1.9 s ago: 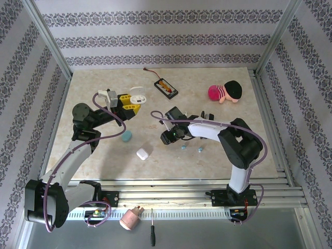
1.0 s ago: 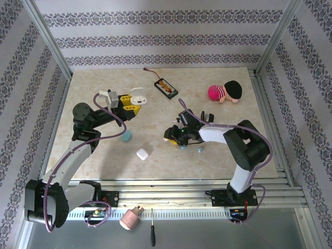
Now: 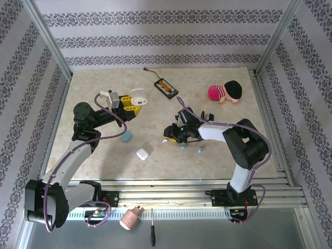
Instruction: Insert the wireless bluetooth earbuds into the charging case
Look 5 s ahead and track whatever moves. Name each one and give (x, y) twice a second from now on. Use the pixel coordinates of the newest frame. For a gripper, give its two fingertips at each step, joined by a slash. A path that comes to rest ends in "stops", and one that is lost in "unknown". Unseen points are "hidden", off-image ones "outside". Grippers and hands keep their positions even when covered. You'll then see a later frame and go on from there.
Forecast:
white oval charging case: (139, 98) (139, 98) (139, 98) (135, 96) (125, 91) (116, 86) stops
robot's left gripper: (137, 100)/(140, 106) (137, 100)/(140, 106) (137, 100)/(140, 106) (137, 101)/(139, 106) (123, 94)/(127, 98) (114, 90)/(118, 93) stops
robot's right gripper: (164, 135)/(169, 138) (164, 140)/(169, 143) (160, 135)/(164, 137) (163, 134)/(168, 135) (164, 136)/(170, 134) (160, 139)/(165, 136) (158, 140)/(161, 137) (159, 140)/(162, 137) (160, 140)/(163, 137) (162, 139)/(165, 136) (164, 138)/(166, 135)

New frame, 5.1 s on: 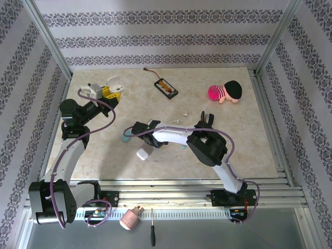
white oval charging case: (116, 85) (118, 85) (125, 86) (134, 89) (144, 91) (146, 92) stops
robot's left gripper: (114, 89)/(118, 92) (114, 87)/(118, 92) (123, 89)/(127, 94) (138, 92)/(142, 96) (143, 94)/(147, 99) (144, 95)/(148, 99) stops
robot's right gripper: (164, 137)/(166, 135) (166, 132)/(168, 131) (163, 111)/(166, 111) (155, 102)/(158, 101) (146, 90)/(148, 89) (143, 93)/(145, 93) (143, 94)/(146, 93) (144, 94)/(147, 93) (143, 95)/(147, 94) (142, 95)/(147, 94) (152, 94)/(163, 91)

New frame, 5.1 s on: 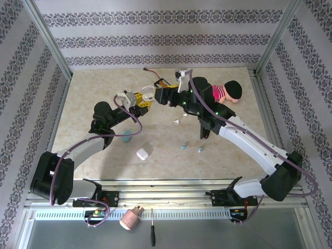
white oval charging case: (148, 94) (150, 98) (151, 98) (150, 94) (150, 89) (150, 89) (150, 90) (150, 91) (160, 98) (155, 107) (155, 108)
robot's left gripper: (147, 96)/(150, 101) (149, 99)/(152, 104) (148, 97)/(151, 103) (147, 96)/(151, 101) (148, 88)/(151, 93) (148, 88)/(151, 94) (149, 89)/(152, 95) (147, 88)/(154, 100) (137, 97)/(150, 112) (125, 106)/(141, 116) (120, 113)/(137, 119)
robot's right gripper: (156, 90)/(167, 88) (148, 86)/(161, 87) (152, 96)/(164, 96) (161, 93)/(168, 98) (156, 93)/(159, 101) (154, 90)/(155, 97) (153, 89)/(153, 94) (153, 91)/(153, 93) (162, 97)/(163, 99) (155, 106)/(157, 107) (154, 105)/(158, 108)

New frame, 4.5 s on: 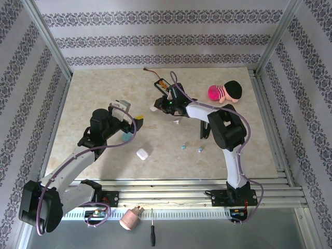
blue charging case: (127, 136) (127, 136) (127, 136) (127, 135) (128, 133) (129, 131) (143, 118) (152, 110) (152, 110) (156, 109) (165, 104)
robot's left gripper: (126, 106)/(141, 116) (120, 113)/(137, 119) (118, 119)/(136, 121) (122, 130)/(134, 132) (124, 136)/(131, 137) (127, 130)/(133, 130) (143, 115)/(148, 111) (149, 111)/(153, 106) (151, 111)/(155, 106) (152, 111)/(157, 105) (144, 95)/(156, 95)
robot's right gripper: (155, 106)/(157, 107) (154, 106)/(158, 108) (162, 103)/(172, 105) (167, 114)/(178, 113) (167, 114)/(178, 113) (167, 114)/(178, 113) (157, 116)/(166, 112) (151, 117)/(156, 115) (152, 113)/(157, 112) (154, 111)/(156, 111) (168, 104)/(169, 103)

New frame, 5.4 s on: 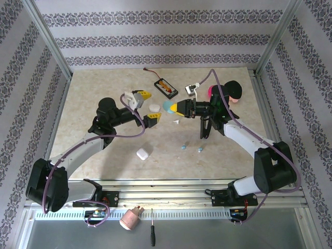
blue charging case: (170, 107) (164, 112) (161, 116) (161, 116) (162, 115) (162, 116) (162, 117) (161, 118) (162, 116) (164, 114) (164, 114)
robot's left gripper: (151, 96)/(160, 113) (161, 106)/(162, 127) (162, 112)/(163, 123) (162, 114)/(163, 122) (162, 113)/(163, 120) (163, 117)/(163, 123) (163, 119)/(163, 125) (164, 117)/(163, 127) (165, 113)/(164, 124) (165, 115)/(164, 121) (165, 115)/(164, 121)
robot's right gripper: (171, 108)/(171, 109) (164, 117)/(164, 118) (163, 117)/(163, 118) (163, 114)/(165, 115) (166, 124)/(171, 114) (164, 125)/(167, 117) (164, 126)/(165, 119) (164, 125)/(165, 121) (165, 122)/(166, 117) (165, 121)/(166, 116) (165, 123)/(167, 112)

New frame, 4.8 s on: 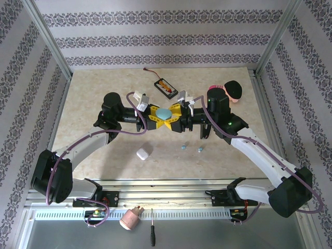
blue charging case: (164, 114) (164, 114) (164, 114) (163, 114) (160, 113) (157, 112) (155, 112) (154, 113) (153, 113) (149, 111) (143, 108)
robot's left gripper: (165, 115)/(164, 121) (165, 116)/(164, 121) (165, 115)/(164, 121) (164, 117)/(164, 123) (160, 116)/(160, 121) (157, 115)/(158, 121) (155, 116)/(156, 121) (154, 116)/(154, 122) (153, 116)/(154, 122) (150, 114)/(151, 120) (143, 111)/(145, 116)
robot's right gripper: (165, 122)/(166, 113) (165, 120)/(168, 110) (166, 116)/(170, 106) (167, 110)/(173, 102) (176, 111)/(183, 99) (197, 118)/(209, 119) (200, 148)/(210, 150) (198, 148)/(205, 150) (195, 147)/(200, 147) (194, 144)/(201, 144) (194, 148)/(199, 145)

